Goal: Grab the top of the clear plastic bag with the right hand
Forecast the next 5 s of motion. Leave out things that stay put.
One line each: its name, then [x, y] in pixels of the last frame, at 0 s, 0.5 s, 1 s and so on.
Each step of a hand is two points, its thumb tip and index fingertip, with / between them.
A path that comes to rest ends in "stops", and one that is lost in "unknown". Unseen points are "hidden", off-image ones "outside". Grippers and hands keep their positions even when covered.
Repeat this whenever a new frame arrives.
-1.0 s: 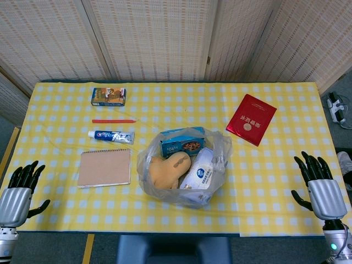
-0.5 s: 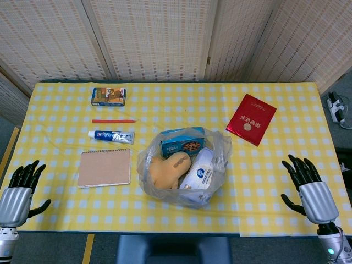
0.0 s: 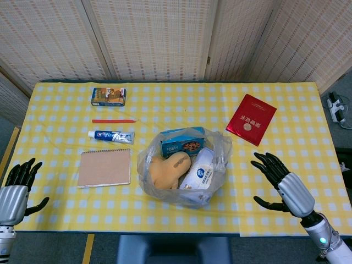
clear plastic bag: [184, 167] [184, 167] [184, 167] [184, 167] [183, 167] [183, 167] [183, 168] [179, 169] stops
white tissue pack with blue logo: [199, 176] [199, 176] [199, 176] [199, 176] [199, 176] [200, 176] [200, 177] [198, 178] [196, 180] [194, 181] [194, 181]
left robot hand: [48, 197]/[42, 163] [48, 197]/[40, 162] [46, 197]/[39, 161] [45, 196]/[36, 161] [43, 197]/[33, 161] [37, 196]/[25, 161] [34, 197]/[20, 161] [32, 197]/[17, 161] stops
right robot hand: [254, 197]/[251, 162] [236, 195]/[229, 159] [222, 196]/[210, 159] [208, 201]/[194, 162] [195, 201]/[178, 163] [180, 199]/[163, 161] [168, 198]/[150, 161] [158, 200]/[142, 160] [154, 199]/[140, 154] [158, 189]/[141, 148] [163, 175]/[157, 172]

